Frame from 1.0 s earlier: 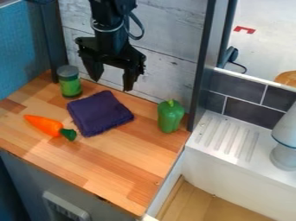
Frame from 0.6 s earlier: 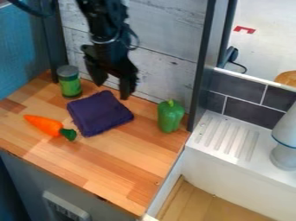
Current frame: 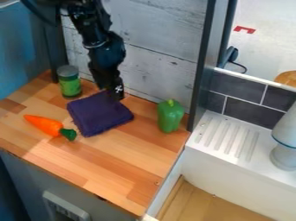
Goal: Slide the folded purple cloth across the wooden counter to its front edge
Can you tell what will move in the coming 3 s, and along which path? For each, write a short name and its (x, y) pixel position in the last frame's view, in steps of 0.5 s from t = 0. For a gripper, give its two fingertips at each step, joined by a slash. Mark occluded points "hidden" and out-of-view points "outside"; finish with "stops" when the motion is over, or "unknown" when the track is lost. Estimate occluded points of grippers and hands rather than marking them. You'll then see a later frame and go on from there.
folded purple cloth: (100, 113) (100, 113) (100, 114) (100, 119) (102, 138) (109, 150) (116, 162)
black robot gripper: (102, 90)/(116, 101) (105, 100)/(118, 112) (105, 107)/(116, 119) (106, 114)/(116, 126) (108, 134)/(118, 147) (114, 146)/(124, 161) (121, 157)/(132, 173)

